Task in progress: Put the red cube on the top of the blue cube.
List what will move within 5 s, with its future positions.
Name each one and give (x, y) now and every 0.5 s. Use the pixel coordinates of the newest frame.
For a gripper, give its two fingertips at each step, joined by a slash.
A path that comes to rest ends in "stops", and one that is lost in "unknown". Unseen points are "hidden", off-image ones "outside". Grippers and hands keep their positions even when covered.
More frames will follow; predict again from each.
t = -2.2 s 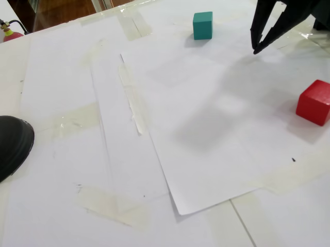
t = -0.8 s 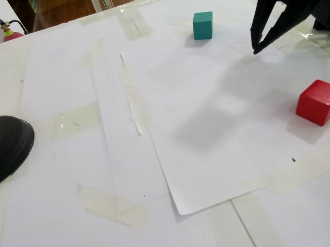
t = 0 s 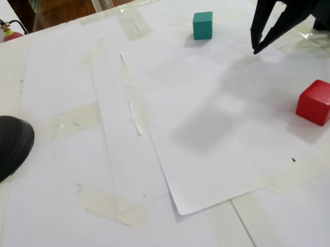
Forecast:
black gripper: (254, 49)/(255, 53) (254, 49)/(255, 53) (254, 49)/(255, 53) (254, 49)/(255, 53) (254, 46)/(255, 51) (269, 2)/(270, 6) outside outside outside outside outside

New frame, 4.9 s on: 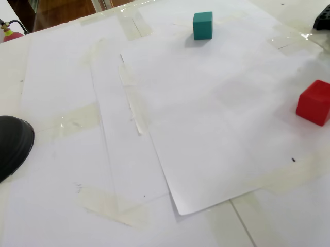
black gripper: outside outside outside (326, 59)/(329, 76) (312, 65)/(329, 84) (297, 71)/(329, 91) (291, 81)/(329, 101) (287, 91)/(329, 111) (285, 99)/(329, 118) (287, 104)/(329, 121) (293, 107)/(329, 120)

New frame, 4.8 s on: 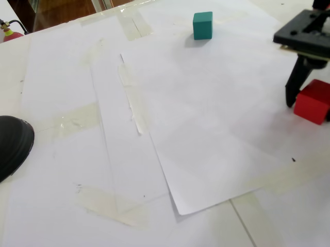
red cube: (315, 102) (321, 95) (323, 72) (299, 41) (245, 19) (216, 8) (205, 1) (202, 3) (200, 5) (198, 7) (198, 7)
black gripper: (289, 107)/(328, 120) (299, 101)/(329, 113) (302, 79)/(329, 91) (278, 47)/(309, 59) (227, 23)/(252, 34) (205, 8)/(219, 19) (201, 0)/(205, 10) (200, 1)/(199, 13) (199, 3)/(197, 17) (197, 4)/(195, 18) (197, 4)/(196, 19)

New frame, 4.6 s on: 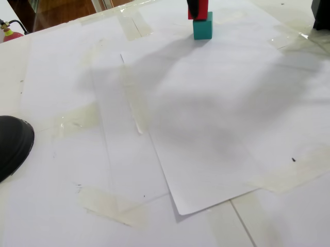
red cube: (197, 7) (198, 7) (199, 8) (199, 9) (199, 9) (201, 14) (205, 27) (209, 40) (212, 48) stops
teal blue cube: (203, 26) (203, 26) (203, 26) (203, 26) (203, 26) (200, 33) (194, 51) (188, 70) (184, 81) stops
black gripper: (196, 5)/(194, 18) (197, 4)/(196, 19) (197, 4)/(198, 21) (197, 2)/(200, 23) (199, 2)/(202, 23) outside outside outside outside outside outside

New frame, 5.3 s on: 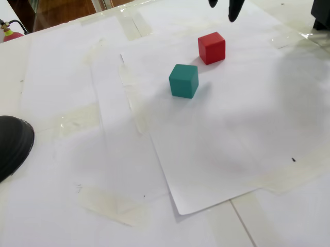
red cube: (212, 48) (212, 48) (212, 48) (212, 48) (209, 45) (202, 36) (195, 27) (190, 34) (185, 53) (183, 61) (183, 61)
black gripper: (212, 7)/(232, 21) (207, 21)/(226, 38) (204, 33)/(222, 52) (205, 40)/(221, 60) (203, 41)/(218, 59) (193, 34)/(213, 50) (183, 27)/(207, 41) (176, 35)/(205, 48) (170, 53)/(200, 64) (168, 61)/(197, 72) (168, 61)/(197, 72)

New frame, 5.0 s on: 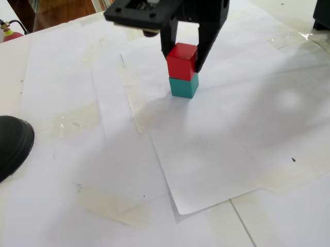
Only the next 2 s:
black gripper: (168, 61)/(197, 72) (159, 61)/(197, 72) (206, 46)/(235, 55) (253, 31)/(273, 38) (281, 22)/(295, 28)

